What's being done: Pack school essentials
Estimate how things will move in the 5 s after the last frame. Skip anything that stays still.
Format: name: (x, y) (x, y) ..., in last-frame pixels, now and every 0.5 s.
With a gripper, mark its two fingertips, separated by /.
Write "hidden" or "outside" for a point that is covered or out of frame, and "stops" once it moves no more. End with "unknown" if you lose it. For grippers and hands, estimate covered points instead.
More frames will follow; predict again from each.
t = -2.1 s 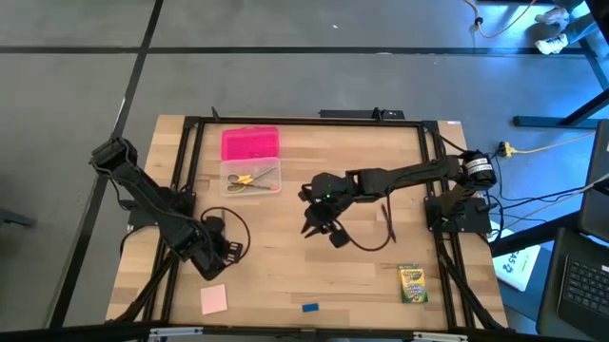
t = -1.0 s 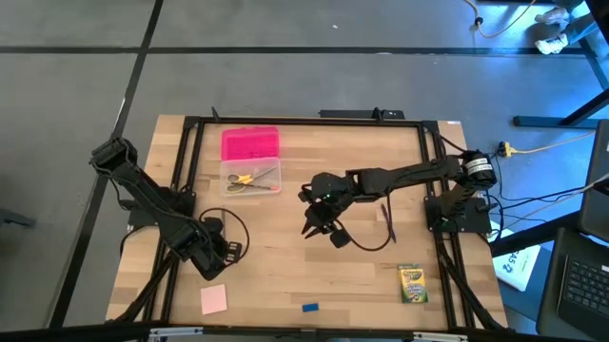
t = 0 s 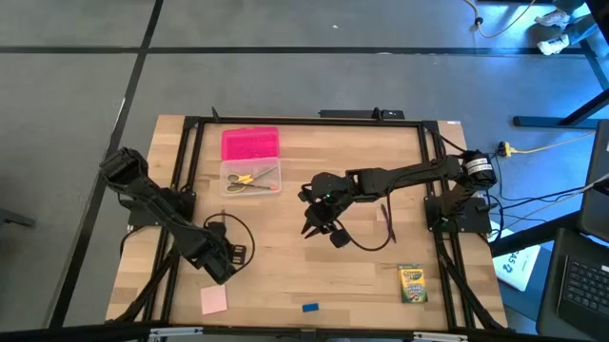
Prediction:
black pen: (225, 233) (225, 233) (225, 233) (225, 233) (225, 233) (225, 233) (225, 233) (228, 234) (236, 237) (240, 223) (247, 196)
robot's left gripper: (220, 254)/(228, 255) (221, 253)/(229, 254) (220, 254)/(228, 255) (221, 253)/(229, 254) (221, 253)/(229, 254) (221, 253)/(229, 254) (222, 255)/(226, 255) (223, 256)/(224, 256) (228, 257)/(229, 258) (228, 242)/(229, 243) (229, 216)/(229, 217)
robot's right gripper: (305, 238)/(303, 234) (305, 238)/(303, 234) (305, 238)/(302, 234) (305, 238)/(303, 234) (305, 238)/(303, 234) (305, 238)/(303, 234) (305, 238)/(303, 234) (305, 238)/(303, 234) (305, 238)/(303, 234) (305, 238)/(302, 234) (298, 221)/(296, 217)

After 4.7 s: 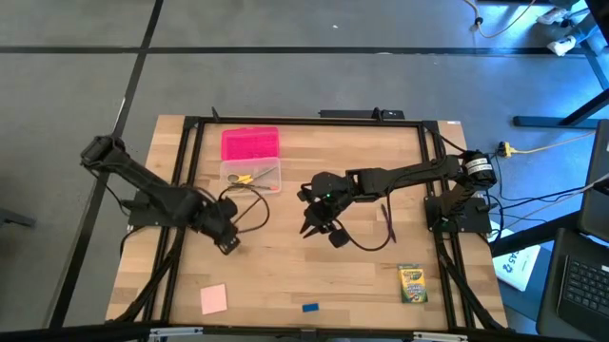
black pen: (242, 216) (251, 183) (245, 173) (249, 176) stops
robot's left gripper: (226, 231)/(226, 232) (231, 207)/(232, 208) (228, 184)/(229, 185) (231, 186)/(231, 187) (231, 189)/(232, 190) (231, 189)/(232, 191) (230, 187)/(233, 193) (225, 188)/(229, 194) (232, 205)/(236, 210) (231, 249)/(234, 255) (228, 275)/(230, 282)
robot's right gripper: (304, 238)/(301, 234) (296, 215)/(295, 210) (296, 214)/(295, 210) (296, 214)/(295, 210) (296, 214)/(295, 210) (296, 214)/(295, 210) (296, 214)/(295, 210) (296, 214)/(295, 210) (297, 215)/(296, 211) (302, 221)/(300, 216) (306, 230)/(304, 225)

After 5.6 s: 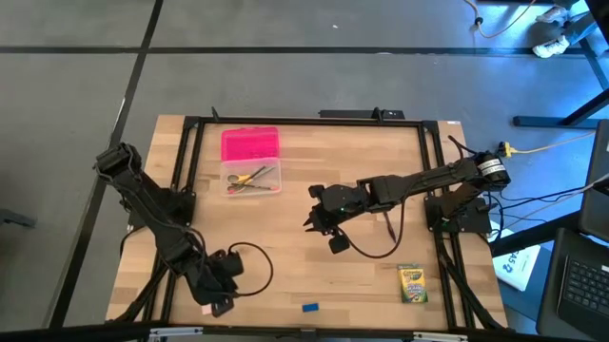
robot's left gripper: (237, 290)/(238, 297) (238, 288)/(239, 295) (238, 281)/(240, 287) (238, 280)/(241, 289) (233, 277)/(239, 297) (219, 282)/(224, 308) (215, 285)/(219, 311) stops

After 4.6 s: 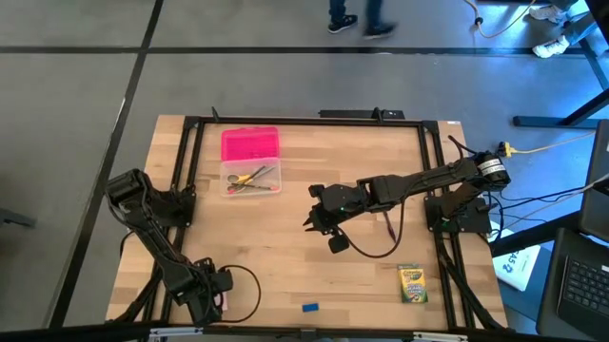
pink sticky note pad: (214, 299) (214, 299) (214, 299) (214, 299) (214, 299) (214, 299) (214, 299) (214, 296) (215, 287) stops
robot's left gripper: (214, 284)/(218, 309) (213, 285)/(217, 311) (214, 288)/(218, 314) (215, 287)/(218, 313) (216, 285)/(219, 311) (215, 284)/(220, 309) (214, 284)/(219, 308) (215, 280)/(220, 301) (214, 263)/(221, 283) (214, 262)/(220, 286) (215, 266)/(219, 292)

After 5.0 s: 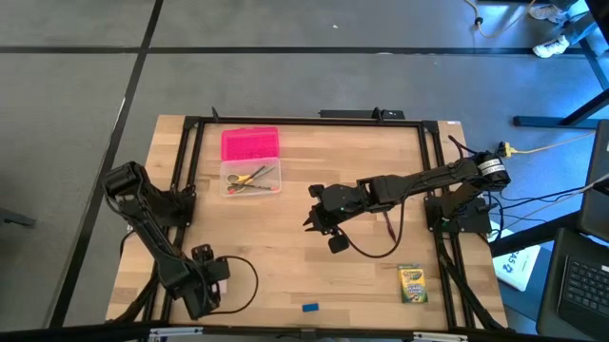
pink sticky note pad: (213, 286) (213, 286) (213, 286) (214, 286) (215, 284) (218, 279) (221, 273) (223, 272) hidden hidden hidden
robot's left gripper: (215, 266)/(219, 292) (216, 268)/(218, 294) (216, 269)/(218, 295) (217, 269)/(220, 294) (220, 268)/(224, 290) (221, 267)/(228, 287) (225, 264)/(233, 283) (228, 262)/(237, 281) (247, 245)/(253, 266) (262, 232)/(266, 253) (260, 211)/(264, 233)
robot's right gripper: (306, 230)/(304, 226) (306, 230)/(304, 226) (306, 230)/(304, 226) (306, 230)/(304, 226) (306, 230)/(304, 226) (306, 230)/(304, 226) (305, 230)/(303, 225) (306, 221)/(305, 216) (308, 210)/(307, 205) (315, 203)/(315, 198) (316, 204)/(316, 199)

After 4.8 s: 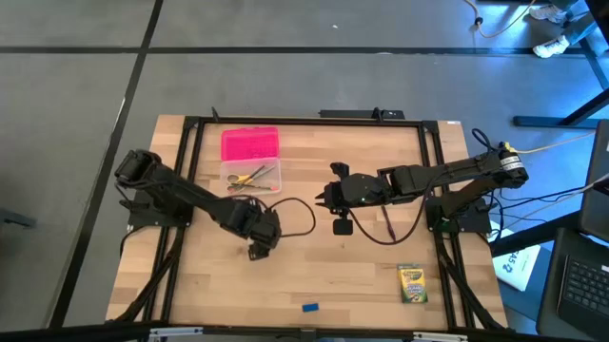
robot's left gripper: (260, 220)/(265, 242) (258, 191)/(260, 213) (268, 170)/(270, 190) (266, 165)/(269, 185) (265, 162)/(268, 181) (268, 163)/(271, 182) (268, 162)/(271, 181) (267, 164)/(269, 183) (268, 167)/(270, 186) stops

